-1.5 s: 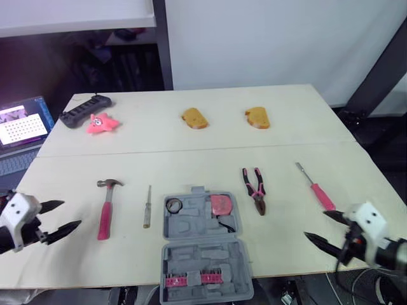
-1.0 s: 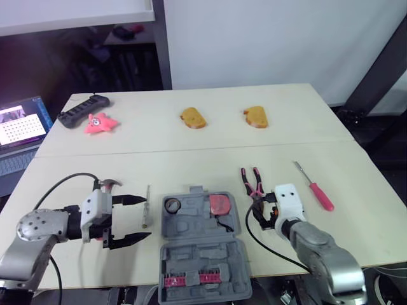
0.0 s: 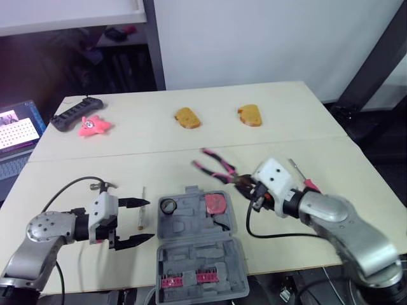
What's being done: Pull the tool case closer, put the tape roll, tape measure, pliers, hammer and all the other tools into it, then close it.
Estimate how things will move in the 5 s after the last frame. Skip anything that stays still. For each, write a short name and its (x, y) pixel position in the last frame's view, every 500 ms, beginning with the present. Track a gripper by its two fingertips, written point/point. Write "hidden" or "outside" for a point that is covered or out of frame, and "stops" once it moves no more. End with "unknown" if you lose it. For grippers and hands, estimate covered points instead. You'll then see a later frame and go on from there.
pink and black pliers: (224, 173) (211, 191) (197, 209) (189, 221) (189, 223) (189, 224) (189, 224) (191, 226) stops
left gripper: (151, 203)/(155, 234) (145, 208)/(150, 241) (140, 214)/(144, 248) (137, 217)/(141, 251) (138, 216)/(142, 250) (138, 214)/(143, 248) (139, 210)/(144, 244) (138, 211)/(143, 245) (137, 212)/(142, 245) (143, 220)/(147, 244) (154, 232)/(157, 243)
right gripper: (239, 178)/(235, 184) (227, 192)/(224, 198) (215, 207)/(212, 213) (207, 216)/(204, 223) (205, 218)/(203, 225) (204, 220)/(202, 227) (203, 218)/(202, 227) (201, 221)/(199, 229) (198, 225)/(196, 230) (207, 227)/(206, 231) (226, 229)/(224, 232)

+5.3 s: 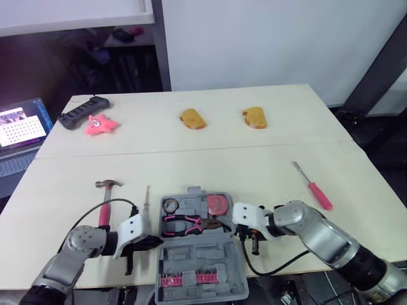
pink and black pliers: (193, 226) (198, 214) (199, 197) (199, 197) (199, 196) (199, 198) (197, 199) (197, 199) (199, 198) stops
gray plastic tool case: (200, 246) (202, 235) (206, 214) stops
left gripper: (161, 240)/(163, 241) (168, 226)/(170, 227) (173, 208)/(176, 209) (173, 207)/(176, 209) (174, 207)/(176, 208) (173, 208)/(176, 210) (166, 214)/(168, 216) (85, 210)/(88, 212) (44, 214)/(62, 225) (43, 210)/(64, 224) (93, 193)/(115, 201)
right gripper: (237, 230)/(235, 233) (237, 220)/(235, 224) (233, 203)/(232, 205) (234, 203)/(232, 205) (234, 203)/(233, 205) (233, 203)/(232, 206) (240, 200)/(239, 203) (309, 198)/(302, 207) (355, 203)/(336, 220) (356, 197)/(335, 216) (268, 165)/(256, 194)

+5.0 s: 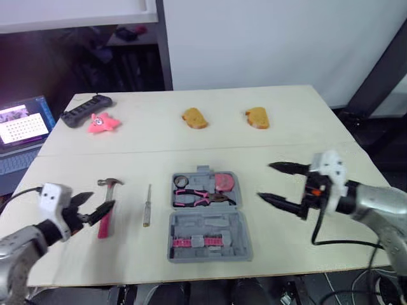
clear-handled tester screwdriver: (148, 208) (147, 208) (149, 207) (145, 205) (143, 203) (143, 202) (146, 201) (153, 201) (164, 204) (176, 208) (198, 217)
left gripper: (93, 193)/(115, 201) (135, 200)/(155, 198) (143, 208)/(156, 209) (143, 206)/(148, 207) (141, 204)/(145, 204) (139, 202)/(147, 203) (142, 200)/(151, 201) (150, 200)/(156, 201) (161, 203)/(165, 206) (171, 206)/(174, 210) (189, 215)/(191, 219)
right gripper: (268, 165)/(256, 194) (238, 181)/(233, 213) (236, 181)/(231, 214) (235, 181)/(230, 214) (236, 181)/(230, 213) (237, 180)/(230, 212) (238, 179)/(230, 211) (240, 181)/(232, 213) (242, 185)/(234, 217) (243, 189)/(236, 220) (247, 194)/(241, 227)

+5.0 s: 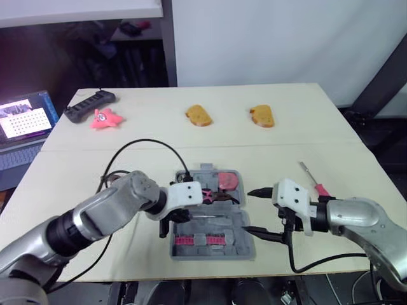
clear-handled tester screwdriver: (198, 217) (200, 215) (203, 217) (201, 216) (200, 215) (201, 215) (204, 218) (205, 219) (205, 219) (201, 213) (198, 207)
left gripper: (189, 215)/(191, 219) (199, 213)/(201, 217) (203, 216)/(205, 220) (200, 215)/(202, 218) (199, 214)/(200, 217) (201, 214)/(203, 218) (200, 211)/(203, 222) (196, 209)/(201, 221) (196, 211)/(200, 220) (198, 212)/(200, 214) (199, 207)/(201, 210)

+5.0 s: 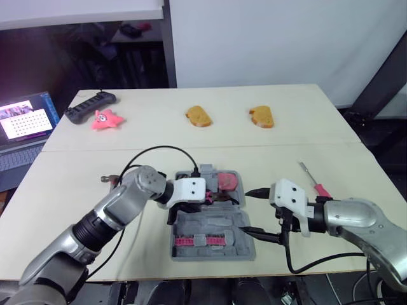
clear-handled tester screwdriver: (198, 207) (177, 198) (157, 189) (138, 202) (132, 200) (130, 194) (134, 190) (164, 199) (188, 206) (192, 209) (195, 212)
left gripper: (199, 207)/(201, 210) (181, 196)/(183, 200) (163, 186)/(166, 189) (137, 203)/(141, 206) (132, 200)/(136, 203) (133, 190)/(137, 193) (139, 184)/(142, 188) (166, 197)/(168, 202) (188, 208)/(190, 213) (191, 210)/(193, 214) (195, 211)/(197, 215)
right gripper: (244, 194)/(238, 227) (244, 195)/(238, 228) (244, 196)/(237, 229) (243, 198)/(237, 231) (242, 200)/(235, 233) stops

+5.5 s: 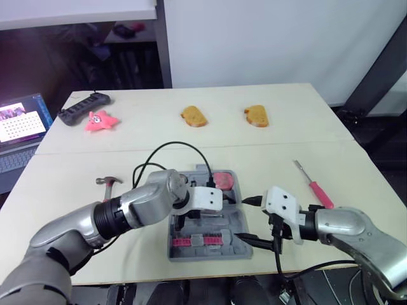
left gripper: (198, 213)/(200, 217) (198, 213)/(200, 217) (198, 213)/(200, 218) (197, 209)/(200, 218) (196, 204)/(200, 217) (195, 203)/(199, 213) (198, 207)/(200, 210) (197, 207)/(199, 209) (186, 188)/(188, 191) (123, 192)/(132, 201) (32, 220)/(53, 238)
right gripper: (241, 201)/(234, 234) (241, 201)/(234, 234) (241, 203)/(233, 234) (240, 203)/(233, 235) (240, 203)/(232, 236) (239, 204)/(232, 237) (239, 205)/(232, 238) (241, 206)/(234, 238) (251, 200)/(243, 232) (299, 201)/(286, 228) (368, 210)/(347, 229)

